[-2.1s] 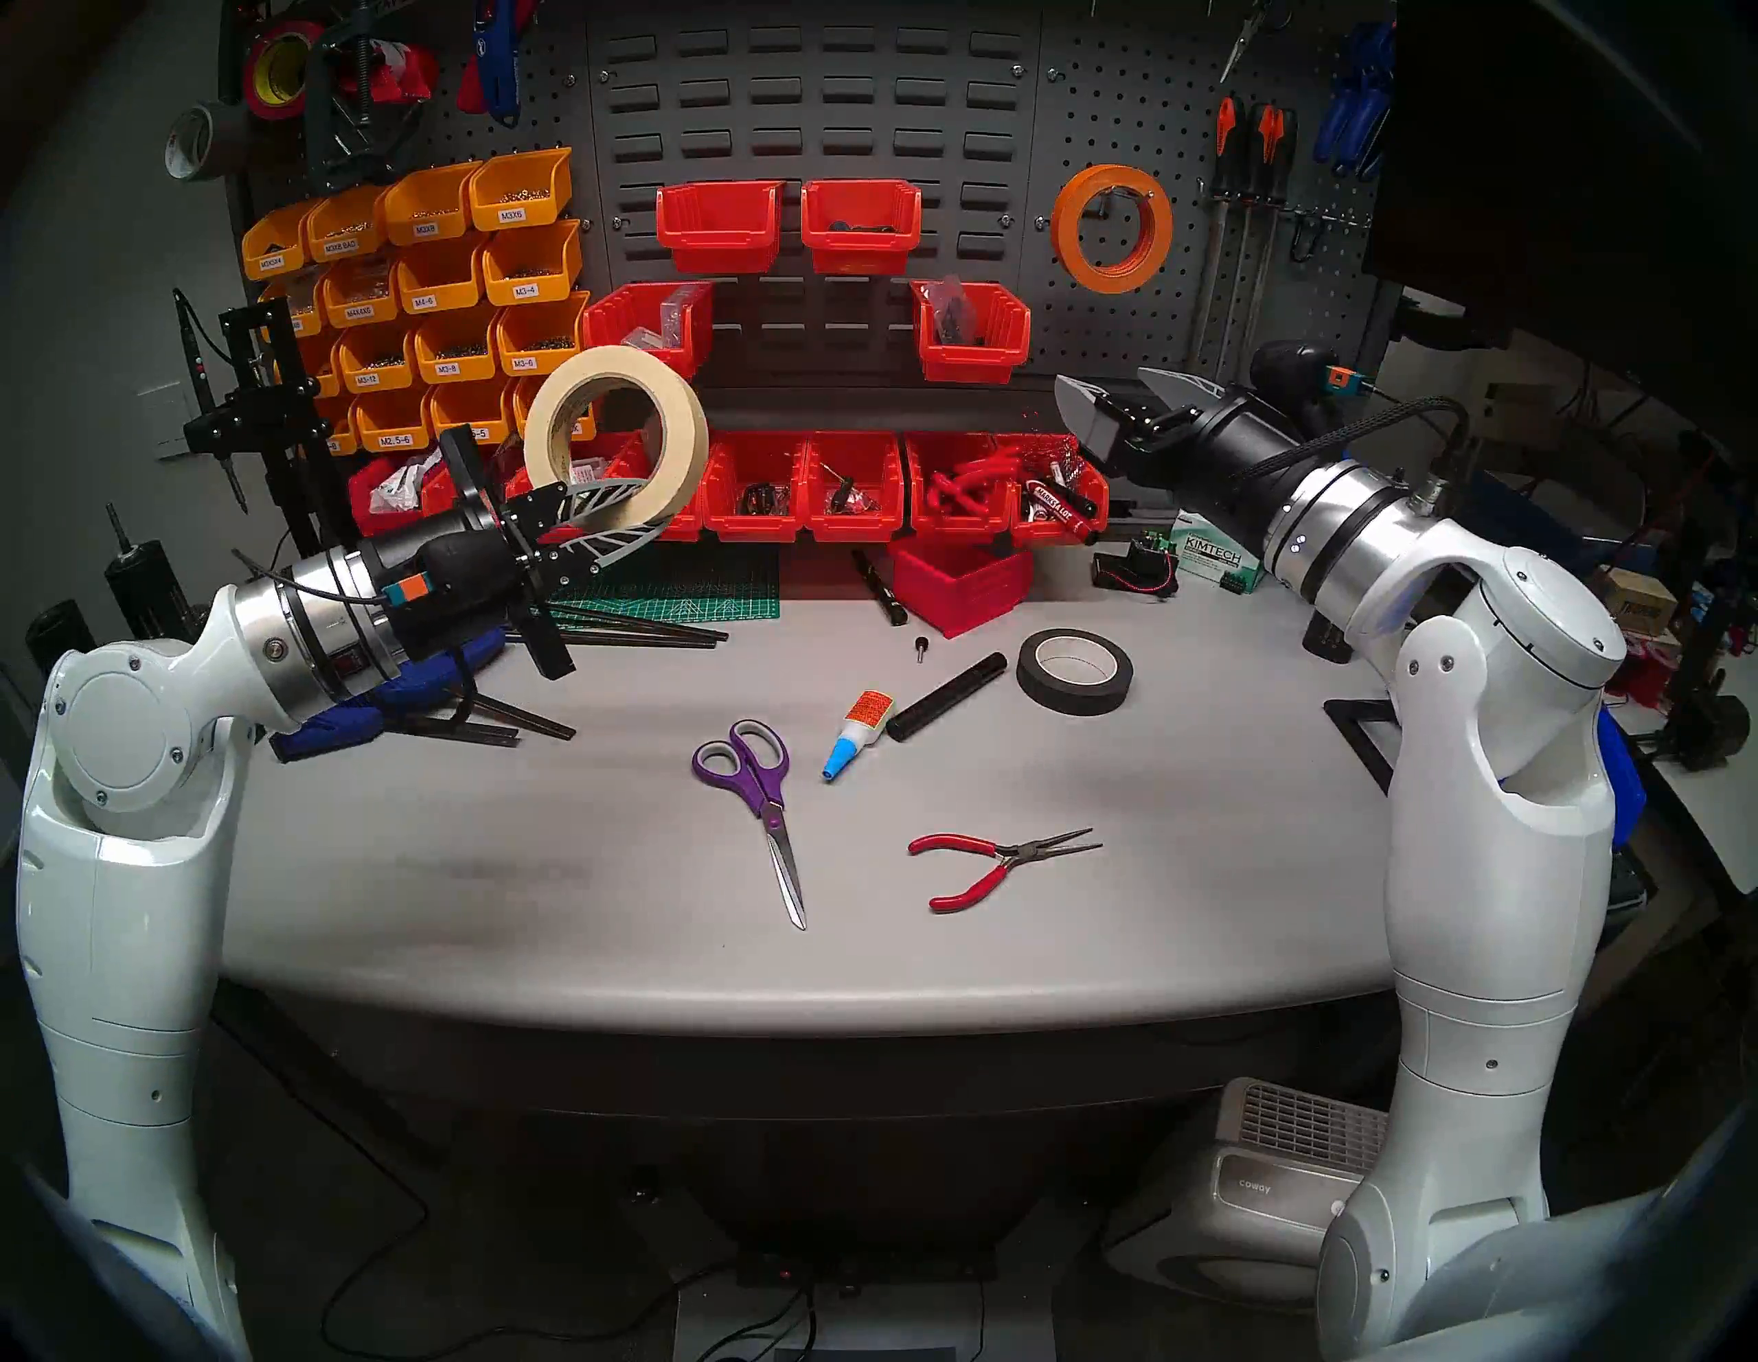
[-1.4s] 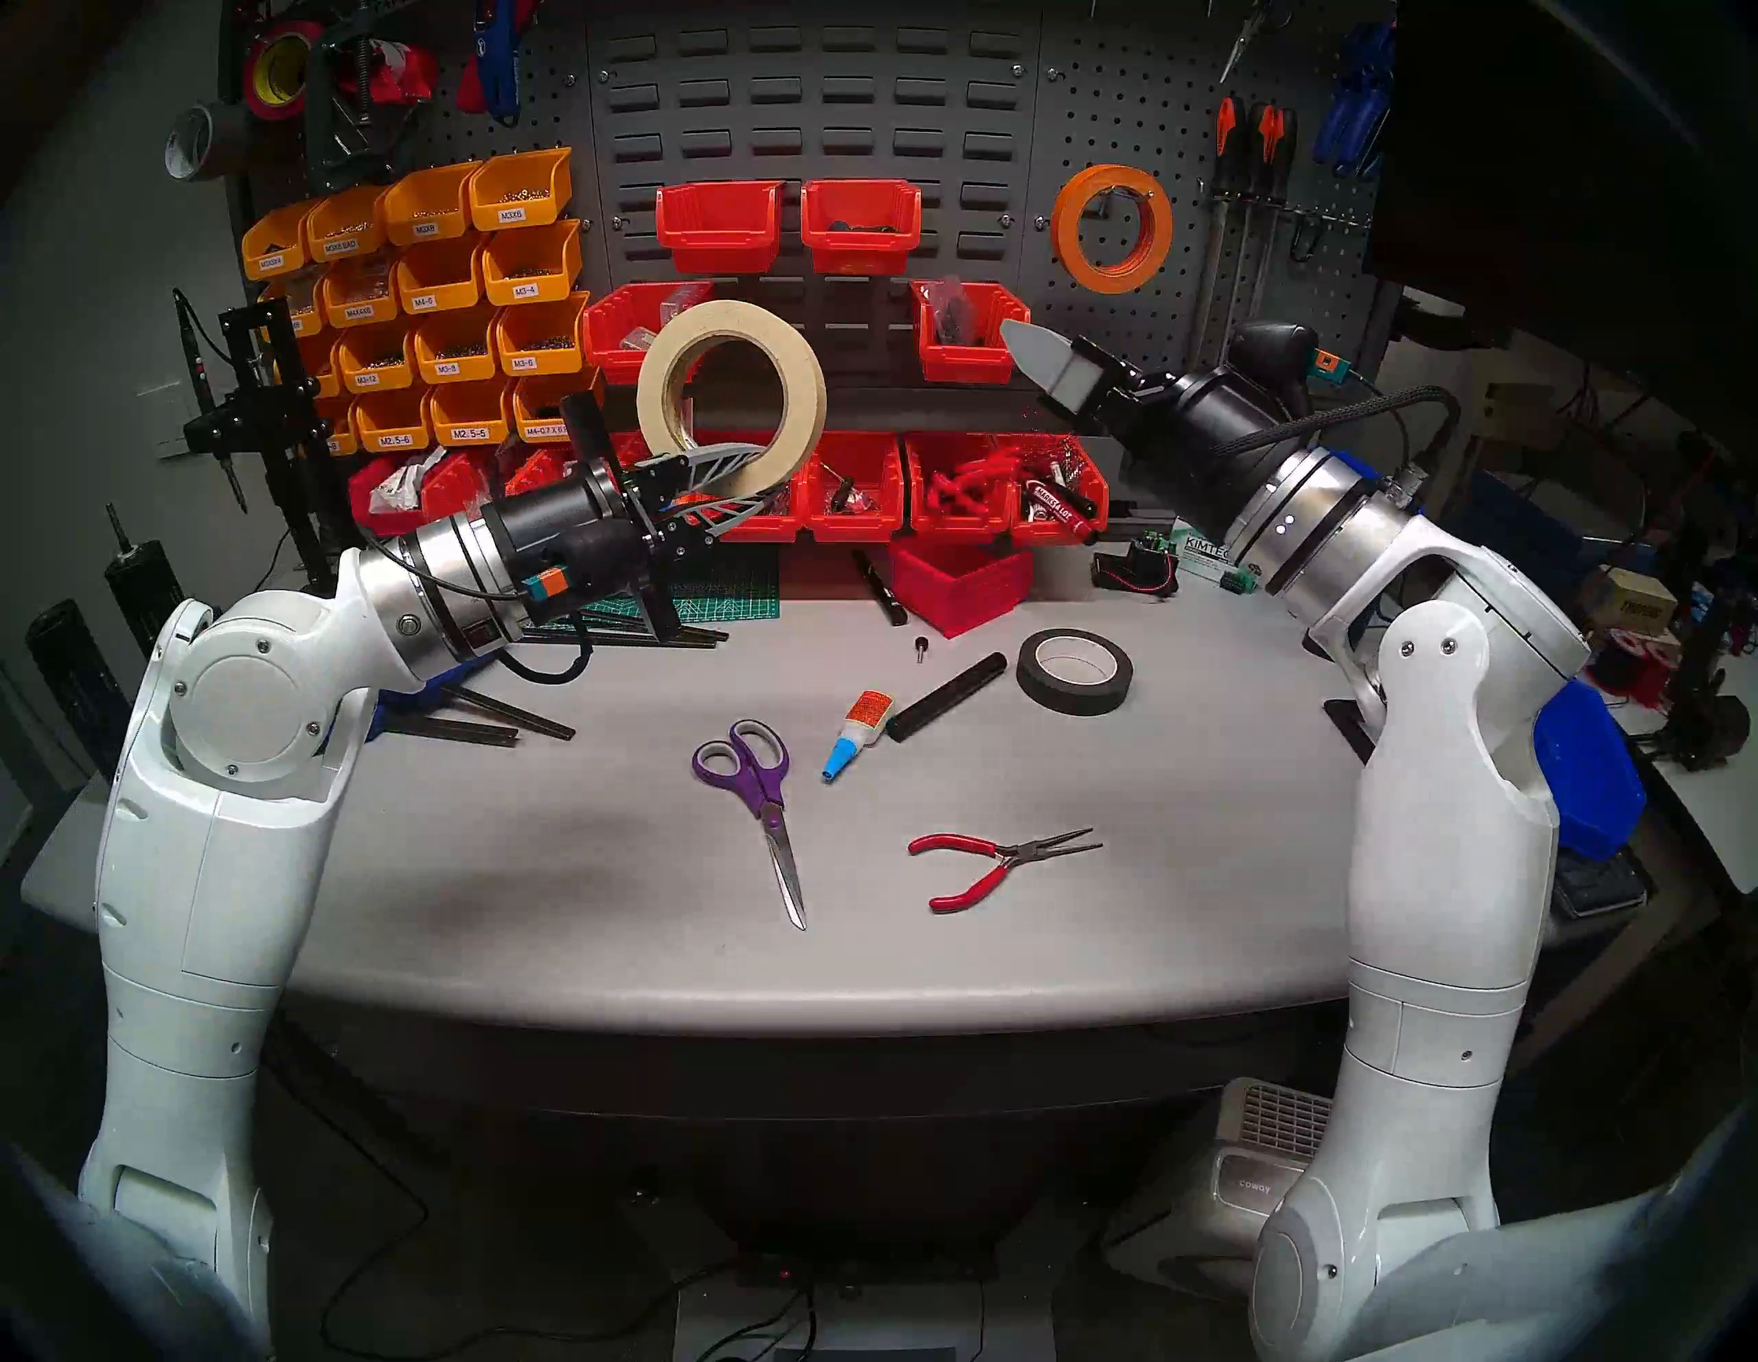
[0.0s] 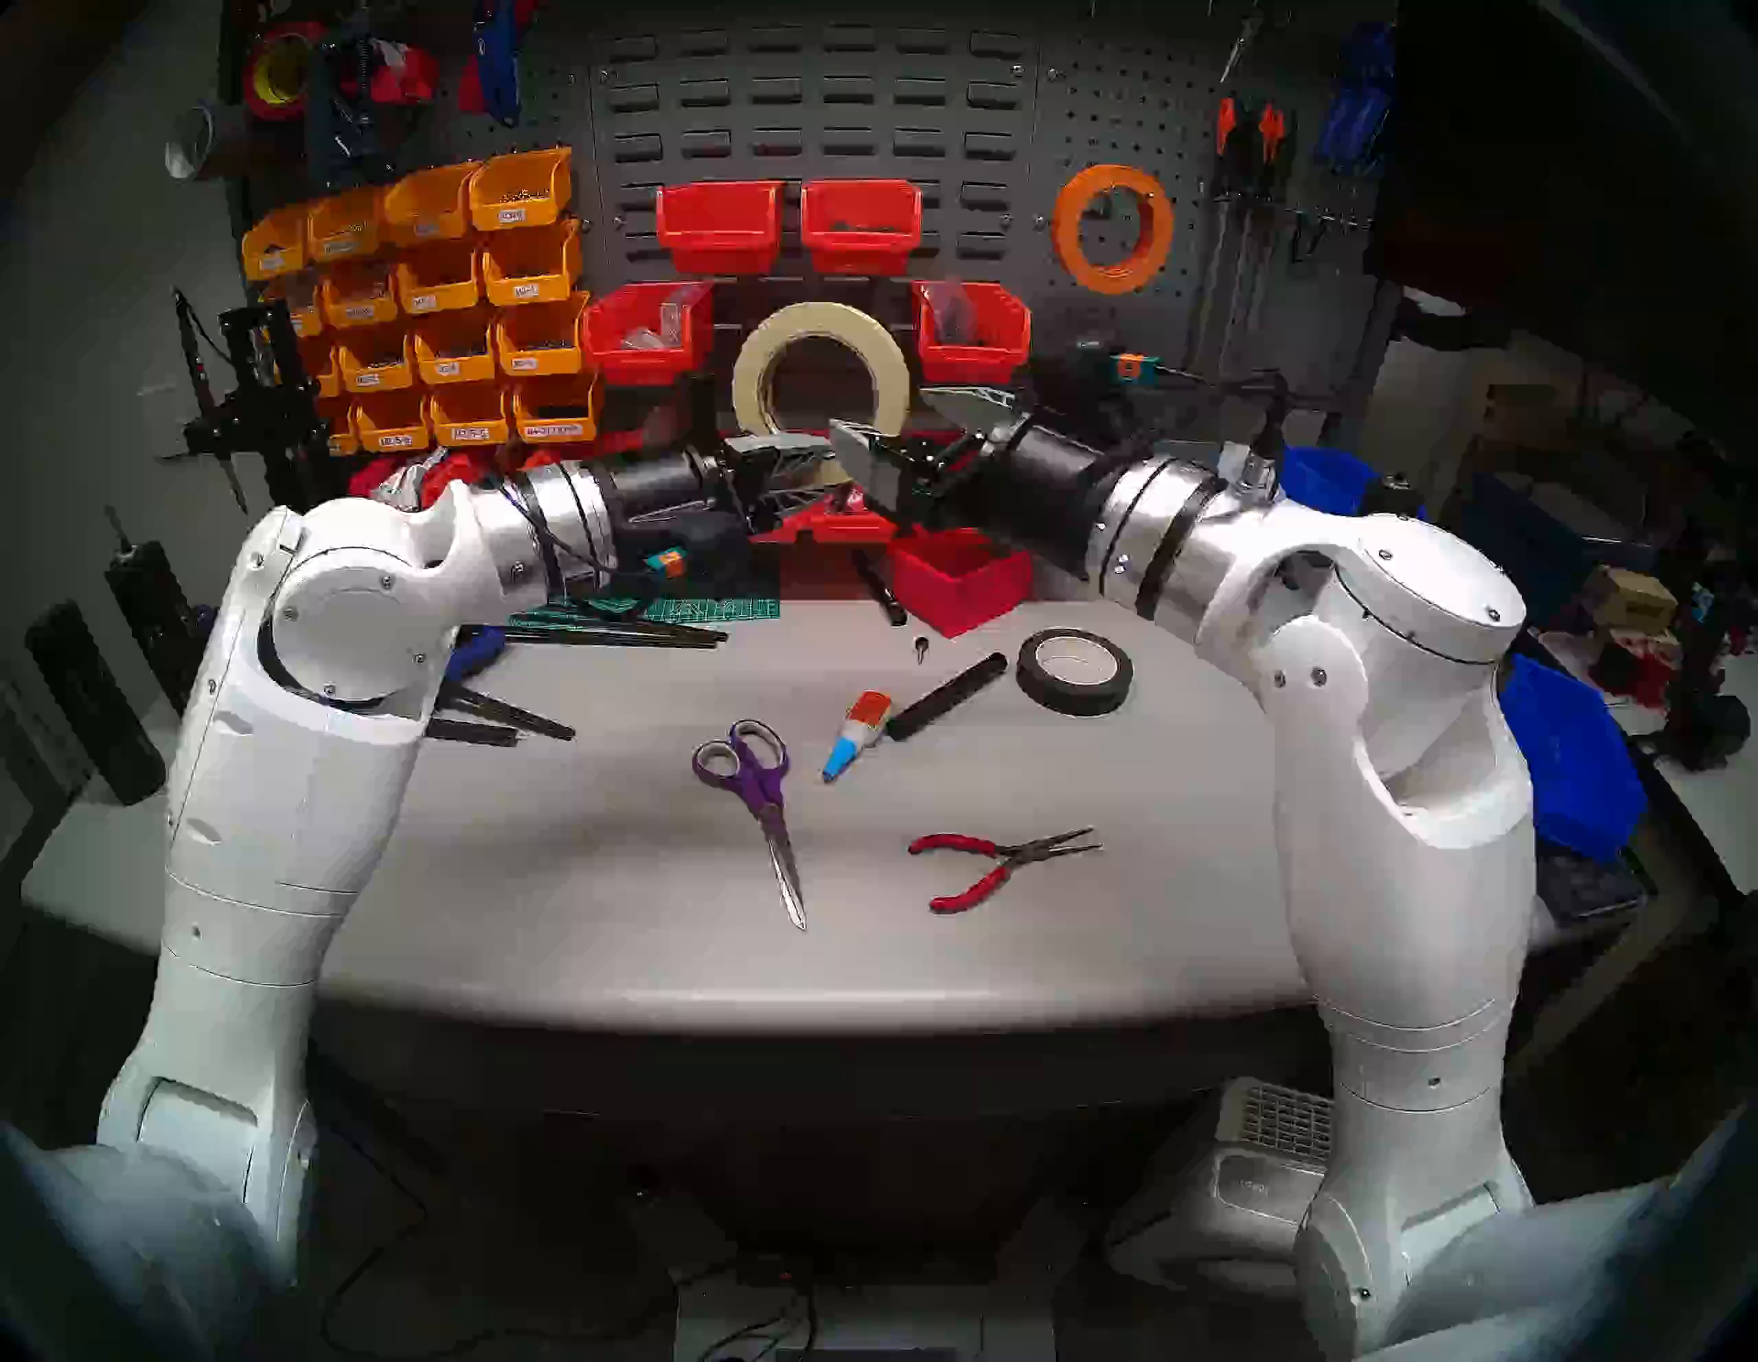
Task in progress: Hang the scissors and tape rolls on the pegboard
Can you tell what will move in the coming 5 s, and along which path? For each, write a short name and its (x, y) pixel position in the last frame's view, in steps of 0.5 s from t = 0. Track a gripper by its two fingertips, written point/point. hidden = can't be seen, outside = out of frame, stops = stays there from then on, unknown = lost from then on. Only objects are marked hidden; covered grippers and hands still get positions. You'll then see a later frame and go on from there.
beige masking tape roll: (821, 390) (821, 388) (821, 387) (827, 387) (841, 384) (856, 377) (897, 364) (1039, 327) (1142, 321) (1176, 302) (1173, 264)
robot's left gripper: (790, 464)/(791, 478) (790, 461)/(790, 475) (791, 461)/(791, 475) (798, 462)/(799, 477) (801, 461)/(801, 472) (808, 447)/(813, 476) (770, 291)/(845, 440) (598, 269)/(703, 394) (489, 380)/(589, 482) (450, 448)/(547, 546) (413, 486)/(510, 576)
robot's right gripper: (973, 417)/(889, 452) (972, 388)/(881, 437) (986, 350)/(895, 398) (952, 318)/(866, 367) (908, 328)/(867, 354) (913, 322)/(886, 341) (958, 320)/(937, 333) (1126, 290)/(1104, 298) (1235, 313)/(1215, 313) (1241, 297)/(1222, 293) (1242, 264)/(1224, 259)

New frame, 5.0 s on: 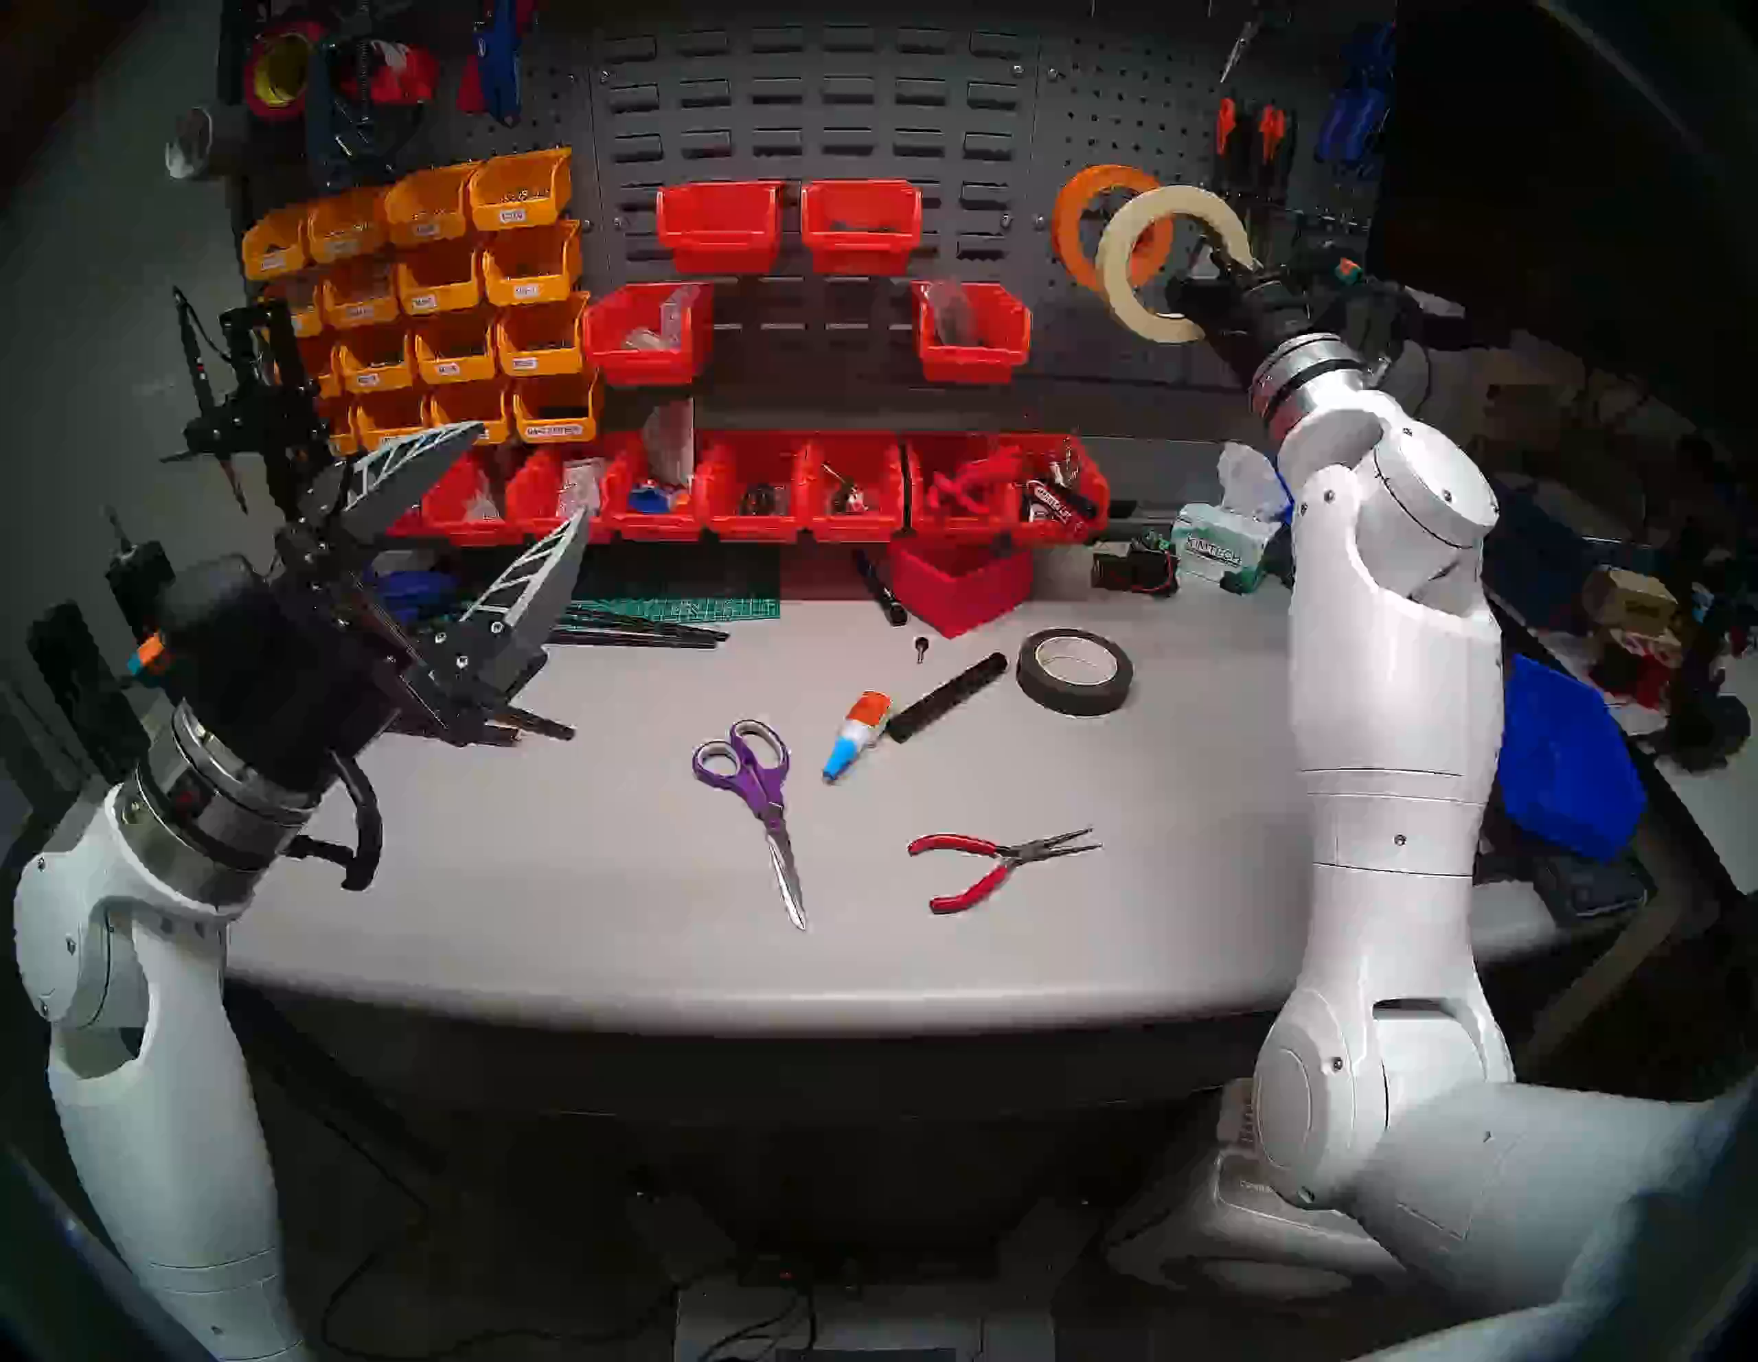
beige masking tape roll: (1173, 264) (1178, 231) (1176, 219) (1164, 221) (1151, 214) (1143, 208) (1134, 211) (1118, 220) stops
robot's left gripper: (413, 486)/(510, 576) (398, 502)/(496, 588) (383, 498)/(482, 584) (378, 488)/(479, 576) (373, 481)/(475, 572) (360, 481)/(463, 572) (353, 474)/(457, 565) (357, 466)/(462, 559) stops
robot's right gripper: (1242, 264)/(1224, 259) (1245, 234)/(1228, 228) (1241, 227)/(1224, 221) (1227, 225)/(1211, 219) (1210, 218)/(1194, 212) (1201, 203)/(1185, 197) (1193, 212)/(1177, 206) (1174, 226)/(1159, 221) (1171, 221)/(1153, 217) (1194, 228)/(1135, 222) (1217, 228)/(1143, 225)

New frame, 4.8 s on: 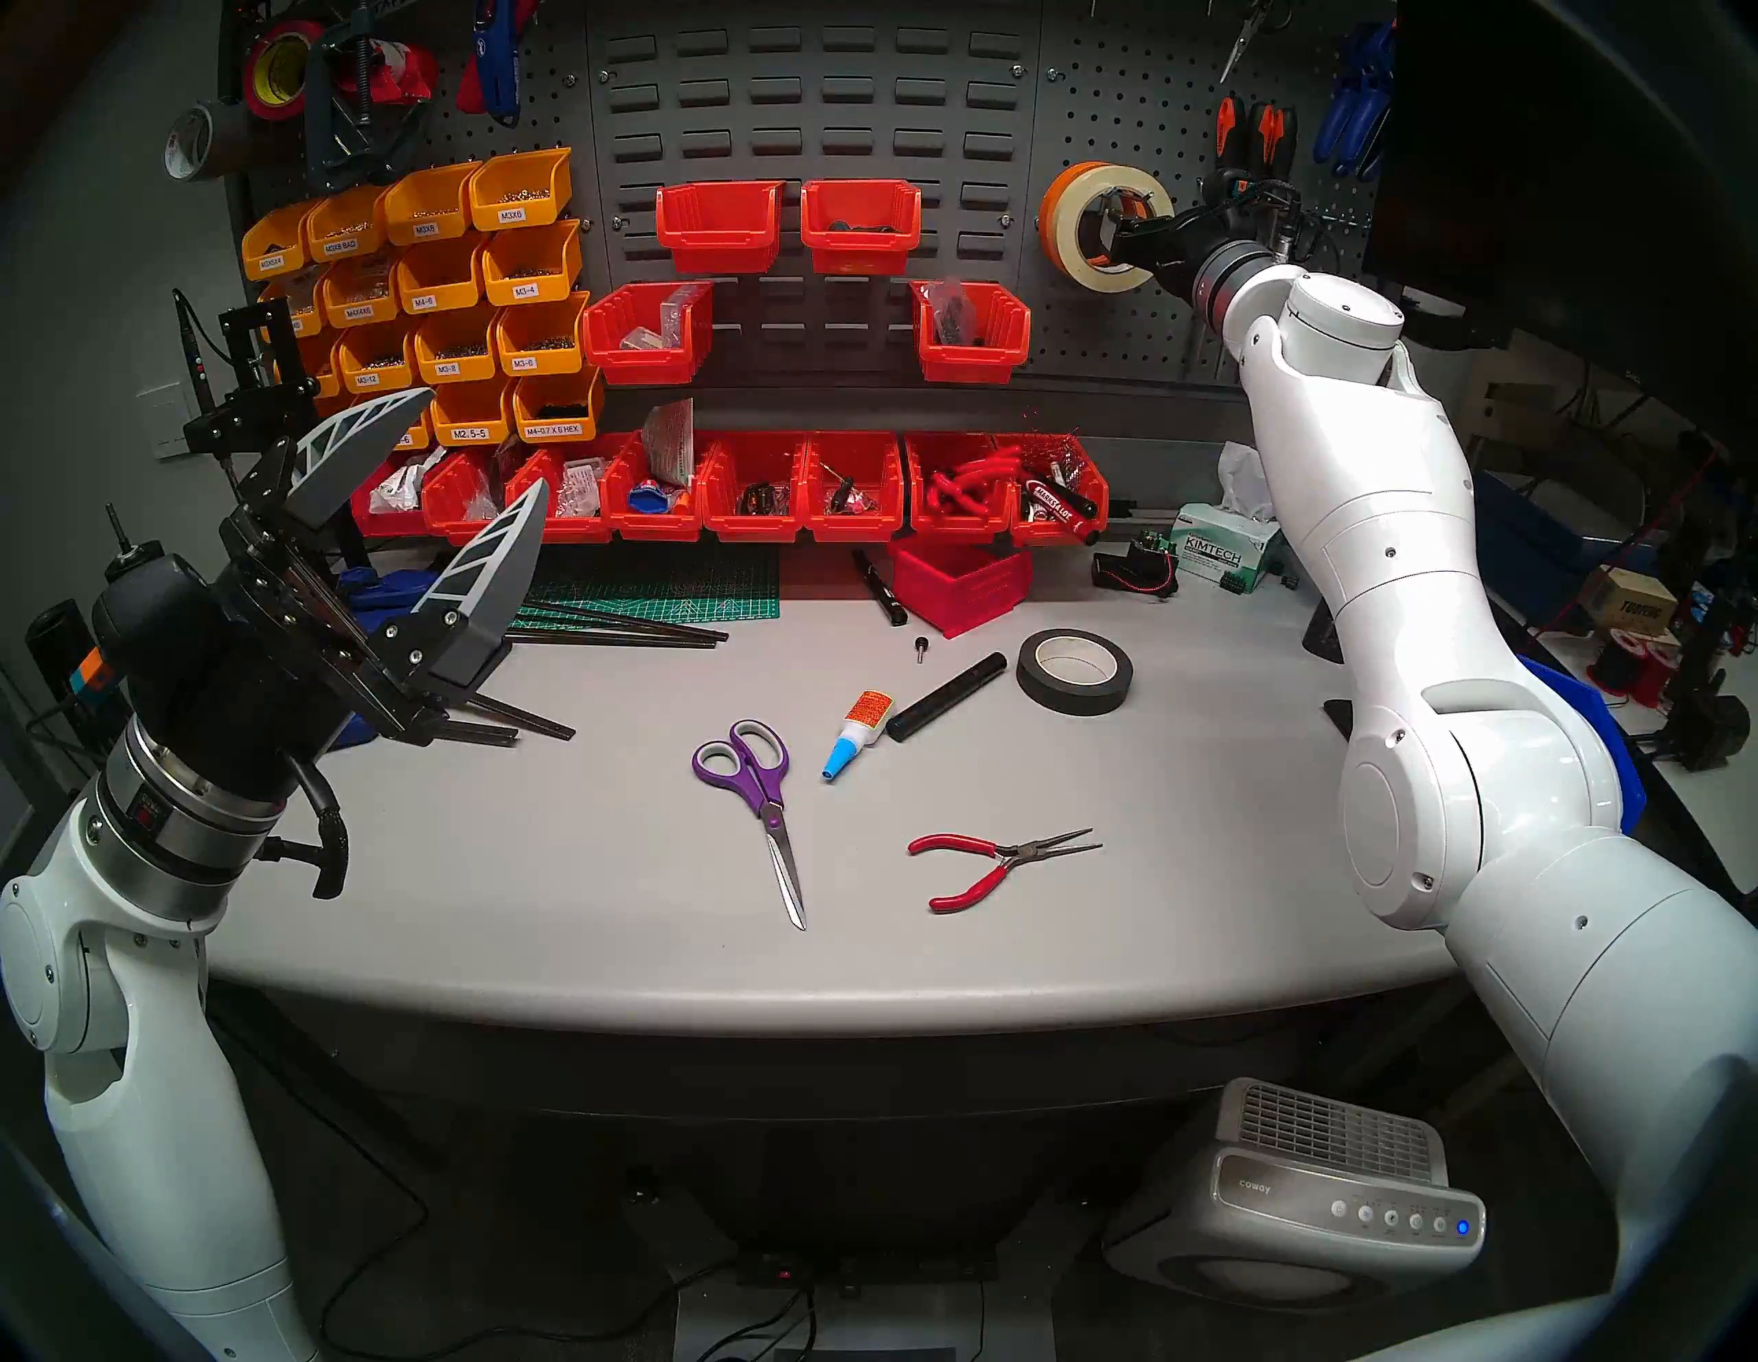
robot's left gripper: (364, 458)/(471, 555) (397, 463)/(498, 558) (402, 442)/(502, 524) (416, 452)/(513, 528) (422, 468)/(516, 543) (433, 481)/(525, 558) (452, 499)/(542, 580) (437, 521)/(527, 602) (445, 531)/(533, 616) (454, 529)/(544, 613) (458, 525)/(549, 609)
robot's right gripper: (1208, 224)/(1136, 220) (1222, 251)/(1149, 250) (1195, 285)/(1125, 289) (1151, 301)/(1084, 318) (1046, 377)/(987, 410) (1033, 440)/(978, 481) (1041, 473)/(986, 518) (1002, 549)/(944, 597) (978, 685)/(917, 743) (953, 784)/(890, 849) (901, 823)/(841, 912)

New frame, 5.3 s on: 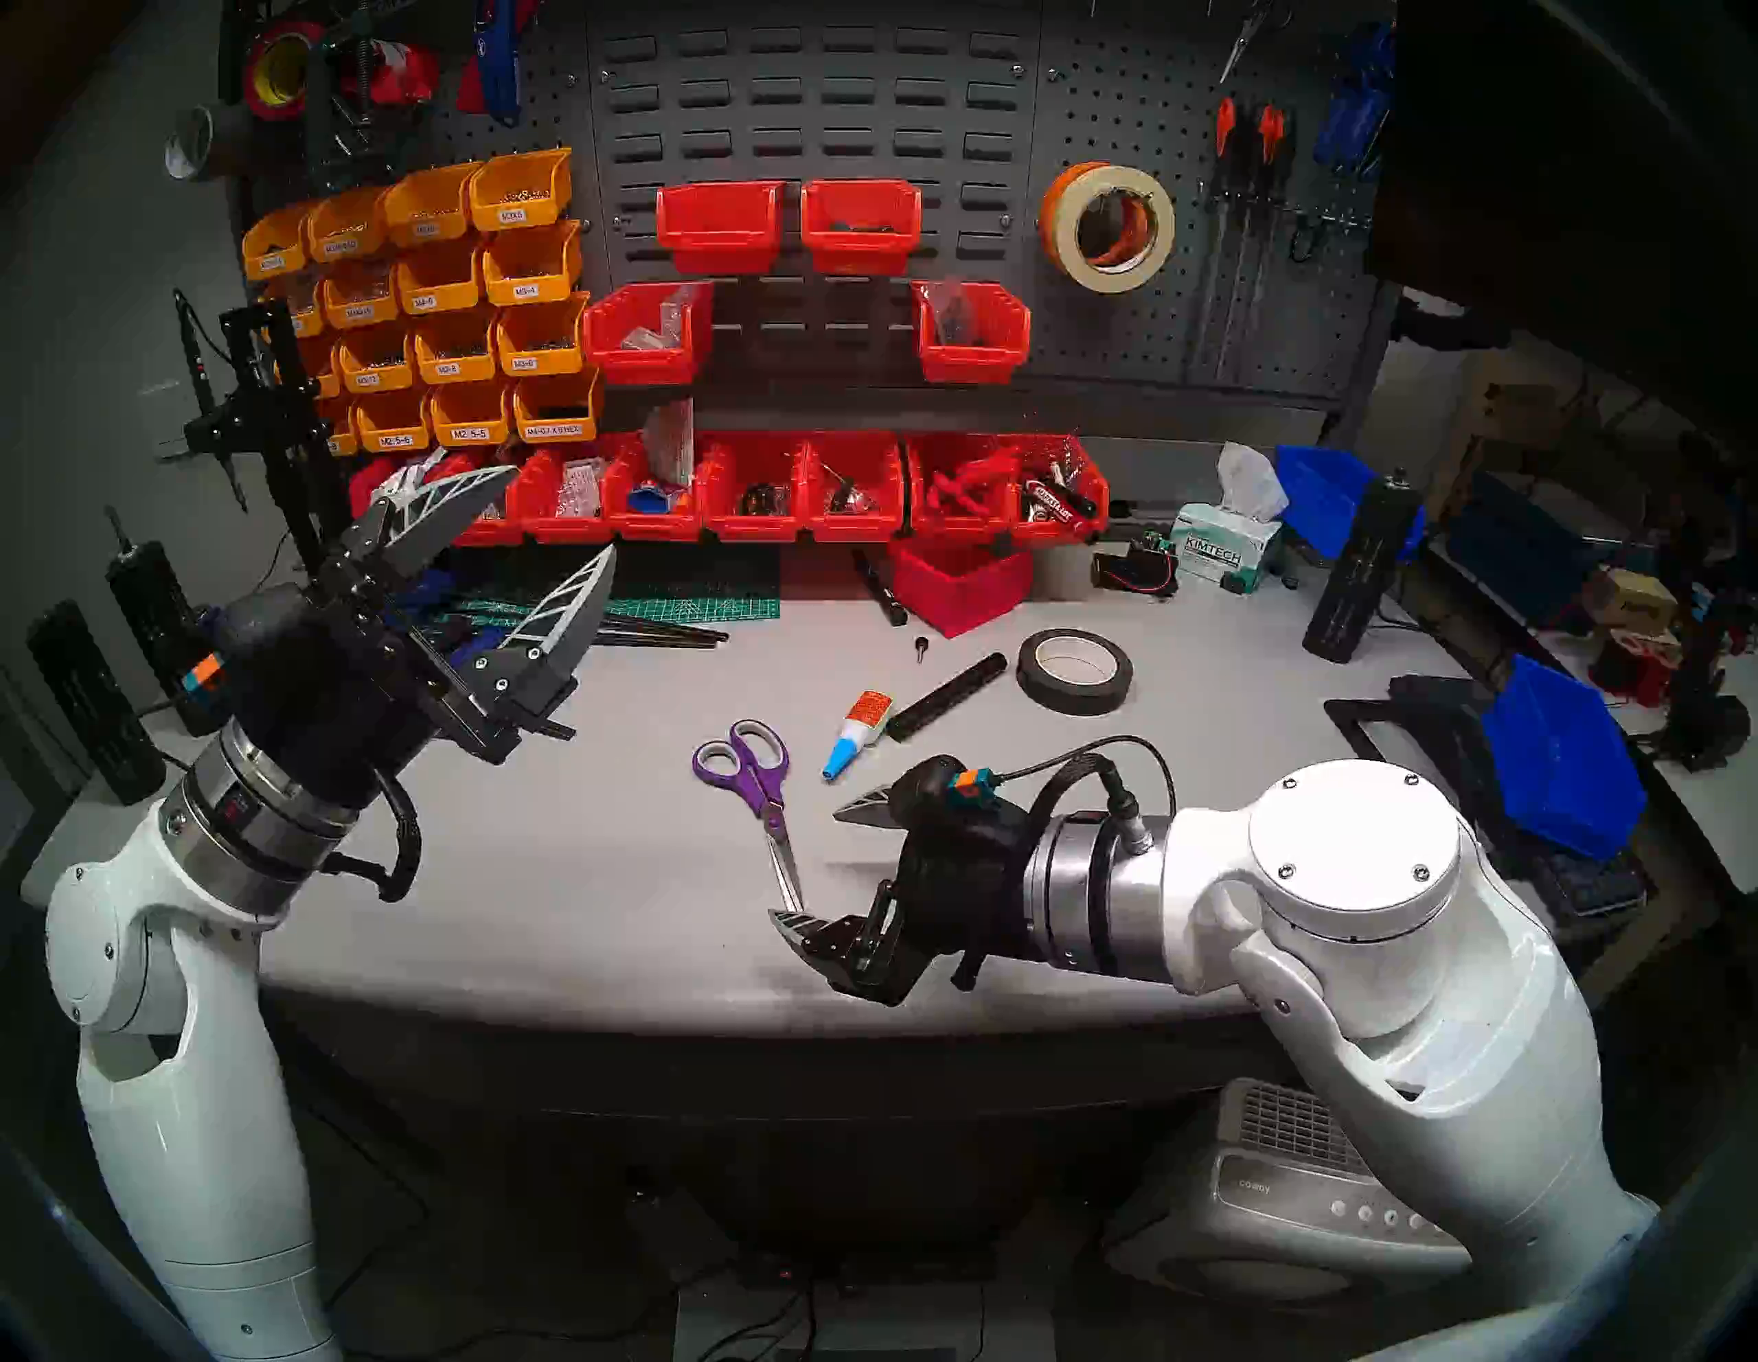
robot's left gripper: (455, 520)/(547, 604) (448, 515)/(541, 598) (451, 508)/(545, 590) (458, 506)/(551, 588) (446, 502)/(540, 583) (442, 500)/(536, 581) stops
robot's right gripper: (883, 823)/(826, 921) (876, 821)/(829, 928) (887, 811)/(842, 911) (869, 811)/(825, 910) (856, 832)/(816, 933) (883, 815)/(844, 913) (914, 796)/(873, 889) (908, 779)/(865, 869) (852, 790)/(804, 867) (814, 827)/(780, 886) (819, 852)/(802, 885)

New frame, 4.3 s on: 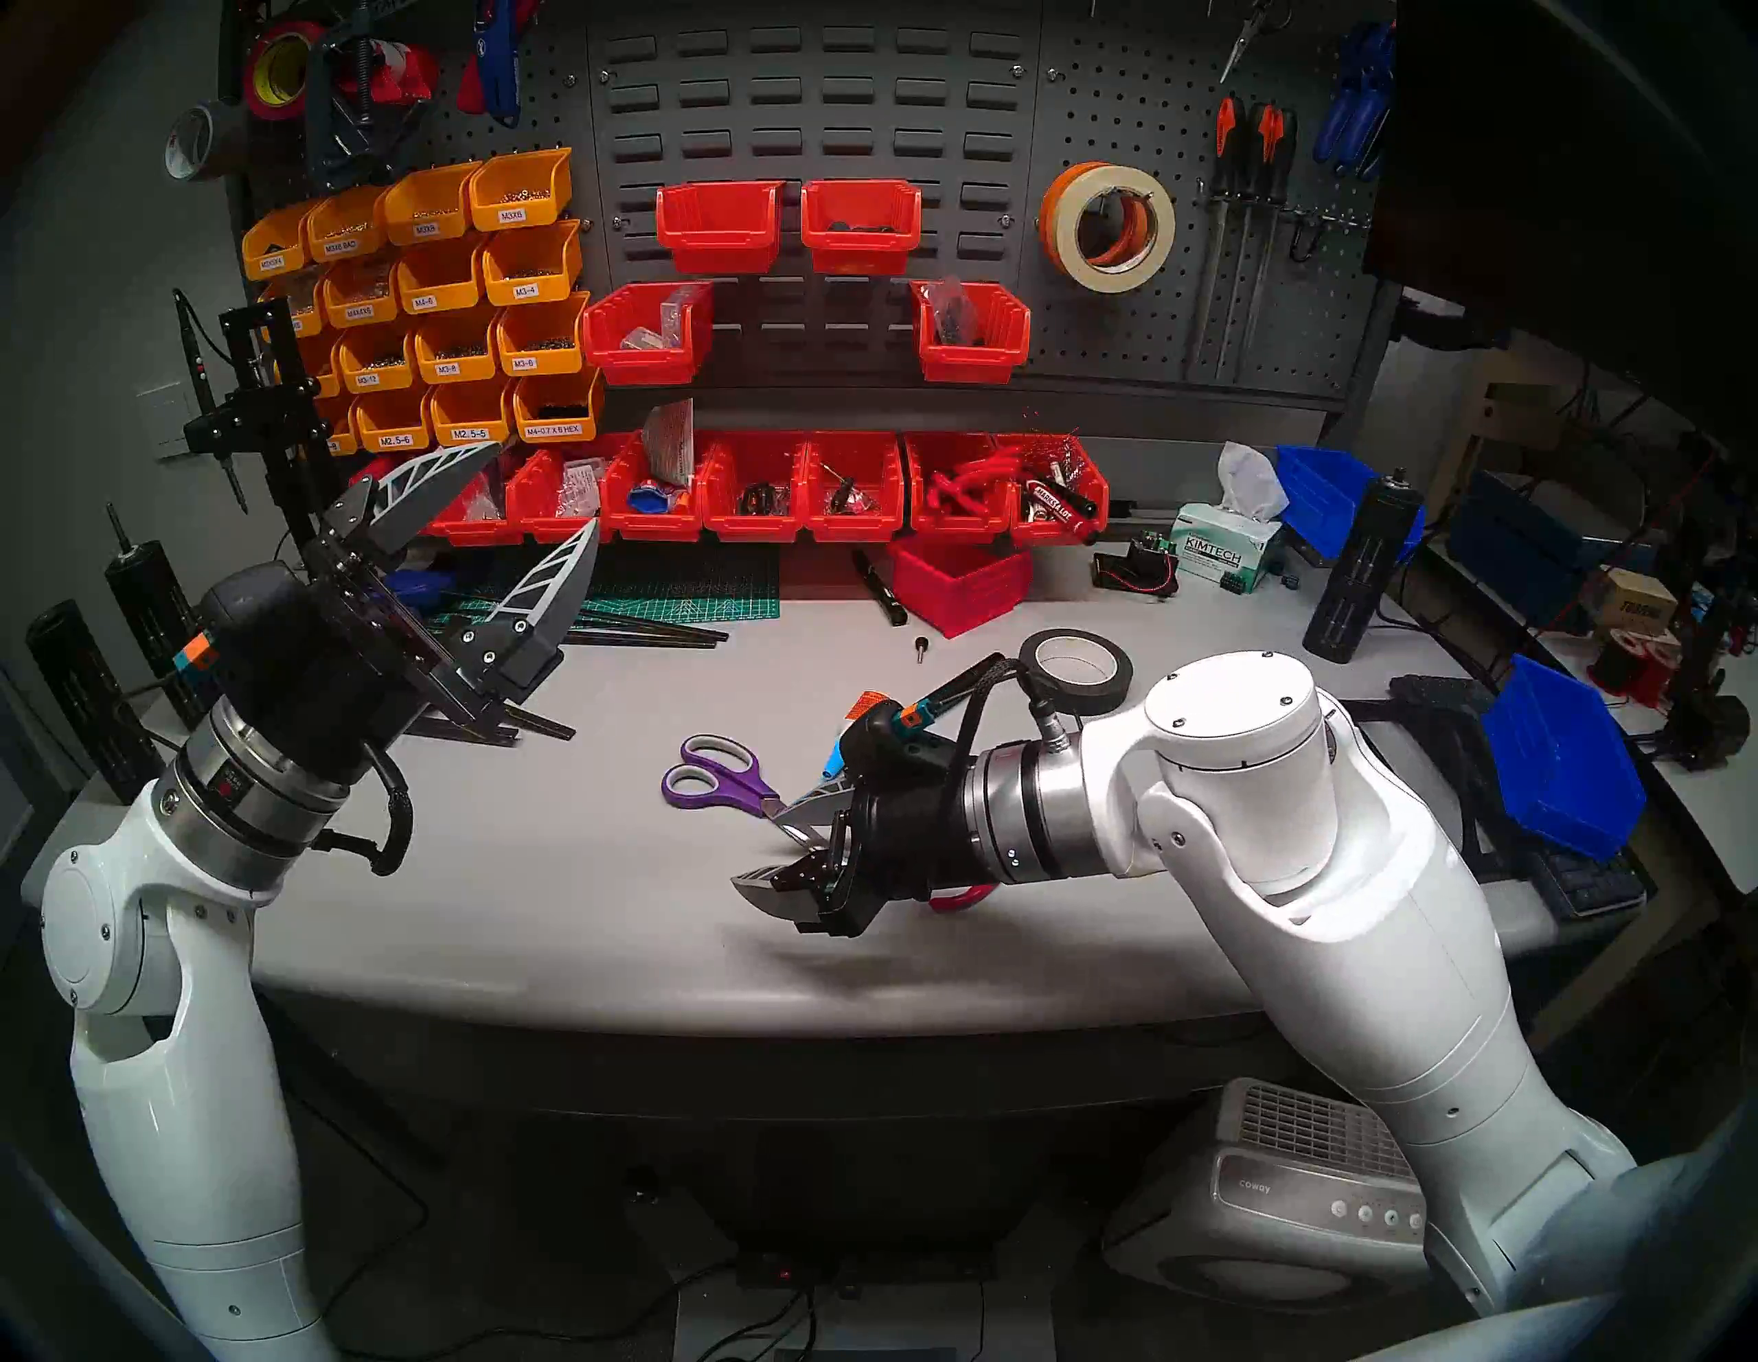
robot's right gripper: (824, 818)/(780, 892) (814, 847)/(798, 878) (823, 844)/(803, 882) (798, 853)/(782, 883) (807, 802)/(787, 834) (818, 821)/(798, 852) (817, 819)/(799, 852) (819, 817)/(804, 854) (820, 828)/(819, 830) (838, 792)/(829, 809) (842, 791)/(829, 815)

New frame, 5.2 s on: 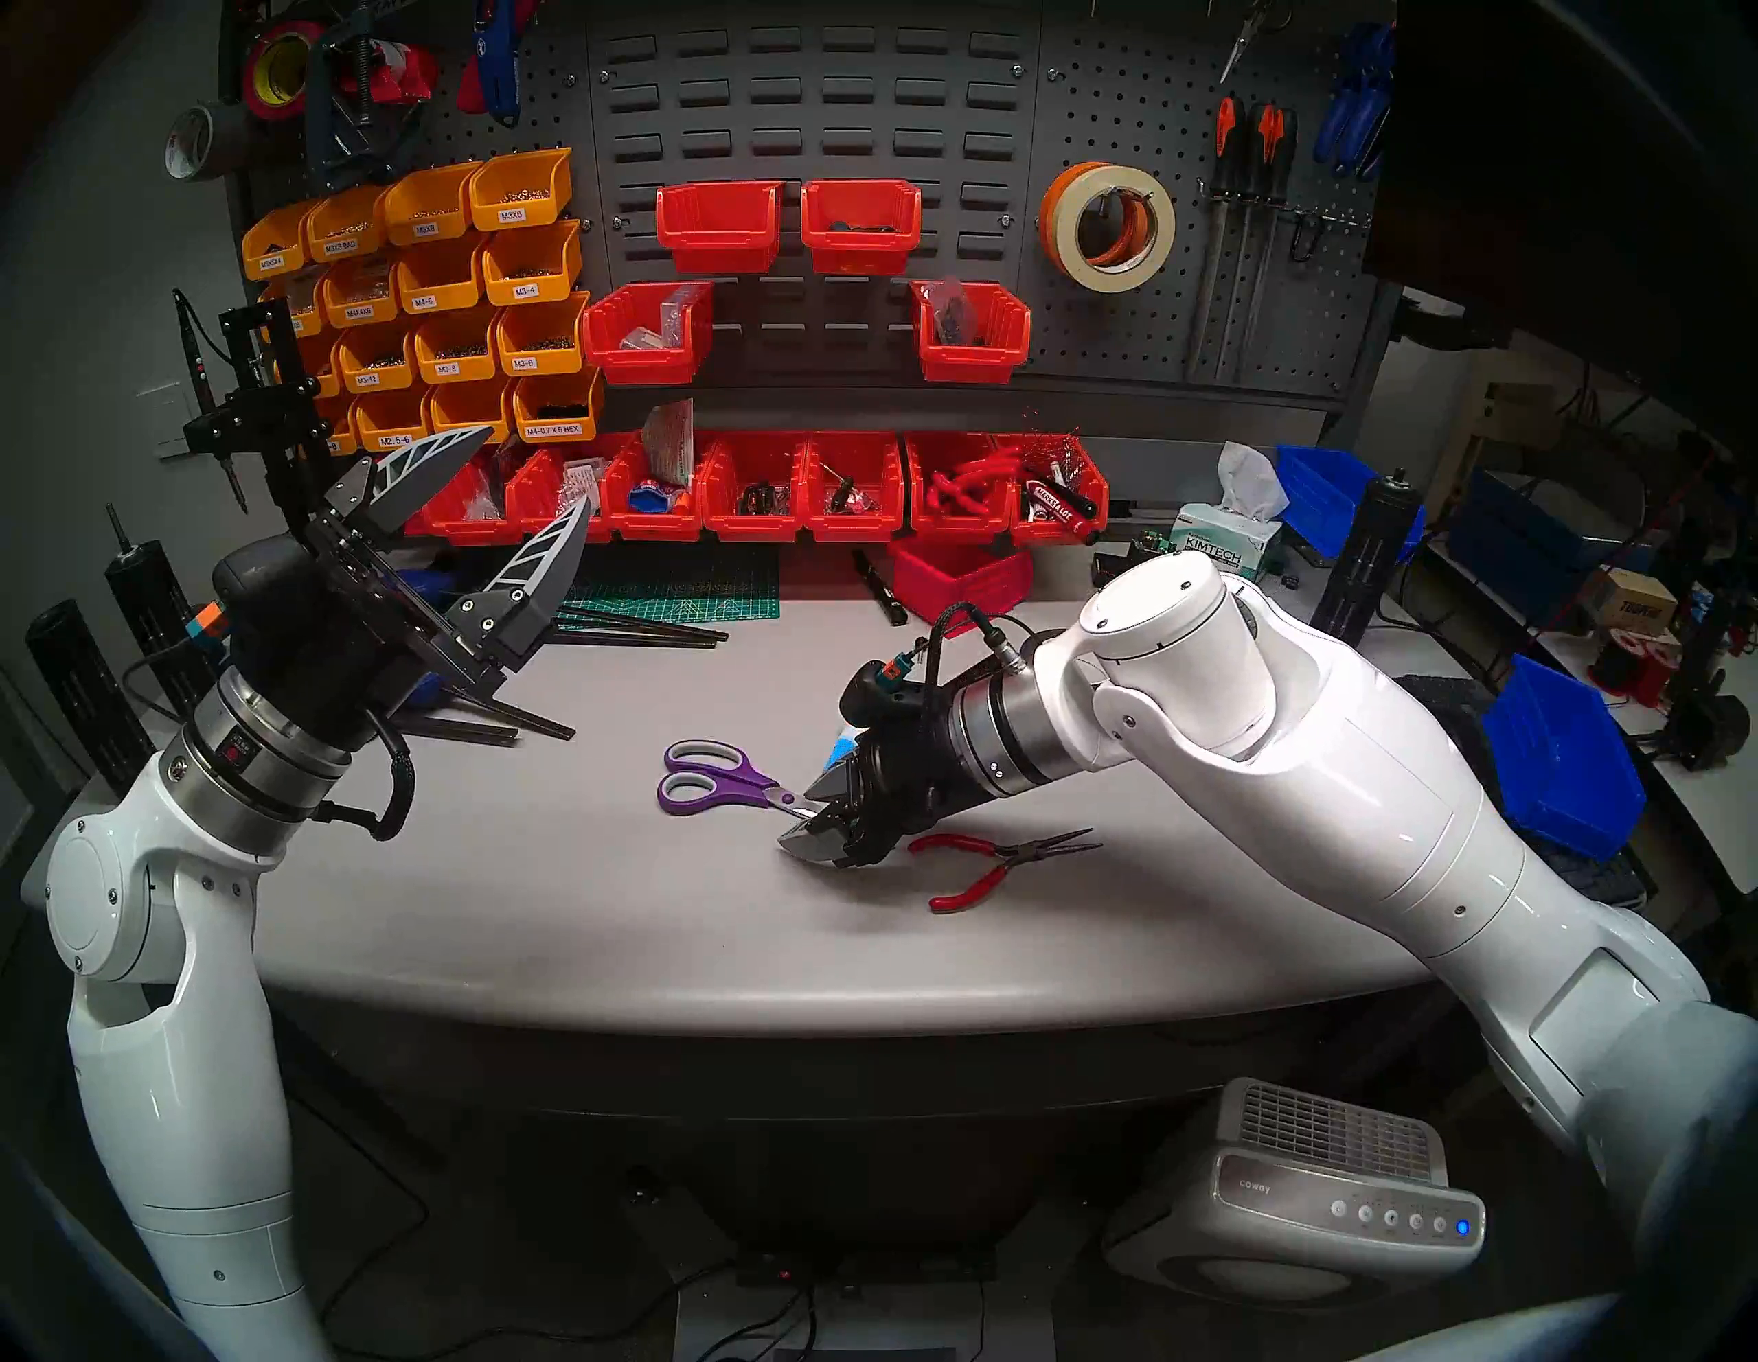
purple-handled scissors: (761, 791) (753, 795) (745, 799) (739, 801) (746, 789) (764, 727) (786, 617) (851, 482) (940, 383) (1013, 348) (1107, 310)
robot's right gripper: (849, 784)/(822, 835) (842, 783)/(821, 829) (820, 774)/(802, 820) (803, 776)/(789, 813) (810, 786)/(809, 789) (823, 716)/(822, 718) (861, 621)/(859, 623) (942, 499)/(939, 501) (1019, 430)/(1016, 432) (1078, 389)/(1075, 391) (1185, 366)/(1182, 367)

